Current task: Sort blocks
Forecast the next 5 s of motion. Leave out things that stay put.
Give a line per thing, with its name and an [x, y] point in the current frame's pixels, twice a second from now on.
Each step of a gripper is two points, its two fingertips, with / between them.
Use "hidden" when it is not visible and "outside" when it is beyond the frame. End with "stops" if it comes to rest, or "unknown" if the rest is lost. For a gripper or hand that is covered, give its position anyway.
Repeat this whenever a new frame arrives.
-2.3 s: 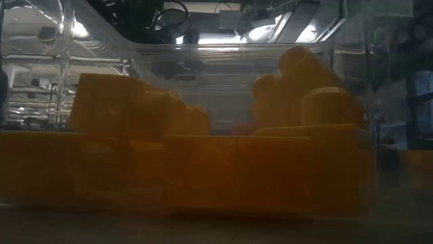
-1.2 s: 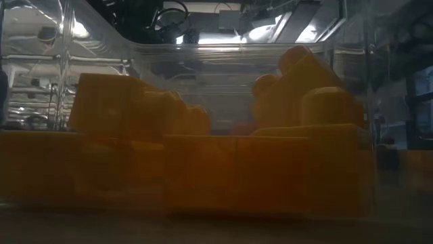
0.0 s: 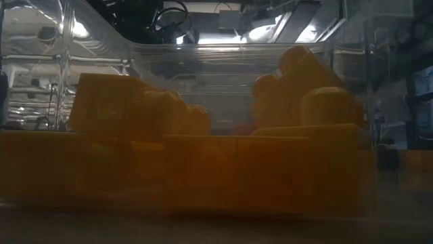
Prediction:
blue block: hidden hidden hidden [415, 165] [417, 150] [398, 100] [345, 20] hidden hidden hidden hidden
robot's left gripper: [196, 76]/[206, 70] [196, 76]/[206, 70] [196, 76]/[206, 70] [196, 76]/[206, 70] [196, 76]/[206, 70] [196, 76]/[206, 70] [191, 55]/[199, 46] [157, 12]/outside [70, 32]/[62, 4] [47, 60]/[33, 34] [25, 98]/outside
robot's right gripper: outside outside outside outside [420, 140]/[420, 139] outside [354, 5]/[354, 5] [263, 27]/[263, 27] [226, 52]/[226, 52] [216, 81]/[218, 81] [226, 66]/[227, 66]

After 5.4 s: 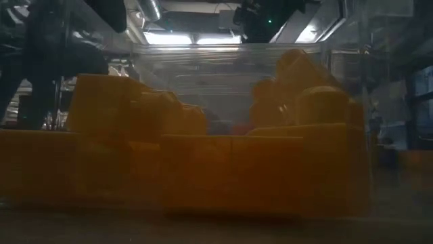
red block: hidden hidden hidden [38, 107] [104, 104] [169, 100] [223, 113] [230, 122] stops
robot's left gripper: [18, 138]/outside outside outside outside outside [200, 15]/[201, 3] [208, 56]/[213, 40] stops
robot's right gripper: [235, 63]/[236, 63] [240, 67]/[240, 67] [245, 50]/[245, 51] [275, 29]/[274, 32] [338, 21]/[334, 28] outside/[378, 5] outside outside outside outside outside

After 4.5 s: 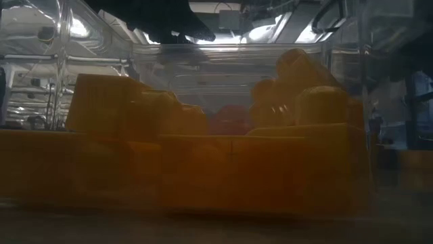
robot's left gripper: [208, 55]/[213, 38] [208, 54]/[213, 38] [208, 54]/[213, 38] [208, 55]/[213, 38] [208, 54]/[213, 38] [194, 22]/[195, 3] [103, 26]/outside [37, 55]/[36, 30] outside outside outside
robot's right gripper: outside outside outside outside outside [423, 104]/[431, 113] [320, 29]/[327, 41] [261, 39]/[266, 47] [229, 66]/[235, 76] [227, 66]/[234, 78] [216, 40]/[219, 54]

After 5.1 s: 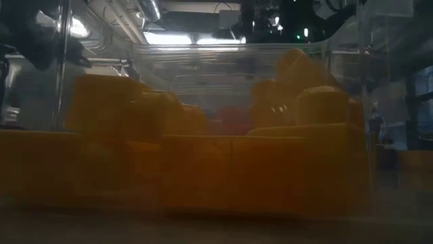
red block: hidden hidden hidden hidden hidden hidden hidden [220, 33] [236, 96] [239, 113] [239, 113]
robot's left gripper: outside outside outside outside outside outside outside [205, 12]/[207, 2] [219, 39]/[224, 19] [219, 33]/[223, 11] [219, 33]/[223, 10]
robot's right gripper: [214, 33]/[217, 48] outside/[210, 9] outside outside outside outside outside/[255, 2] [342, 40]/[341, 51] [372, 77]/[368, 77] [378, 122]/[373, 121] [381, 145]/[376, 142]

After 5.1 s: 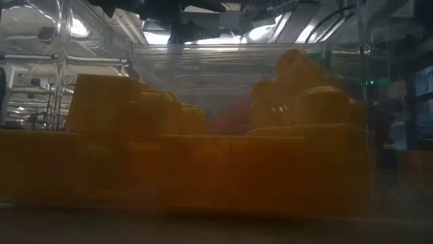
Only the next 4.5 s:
yellow block: hidden hidden hidden hidden hidden hidden [232, 17] [229, 88] [230, 104] [230, 104]
robot's left gripper: [219, 33]/[223, 10] [219, 33]/[223, 10] [217, 18]/outside outside outside outside outside outside outside outside
robot's right gripper: [381, 147]/[376, 144] [375, 152]/[371, 150] [371, 135]/[367, 134] [323, 66]/[321, 73] outside outside outside outside outside outside

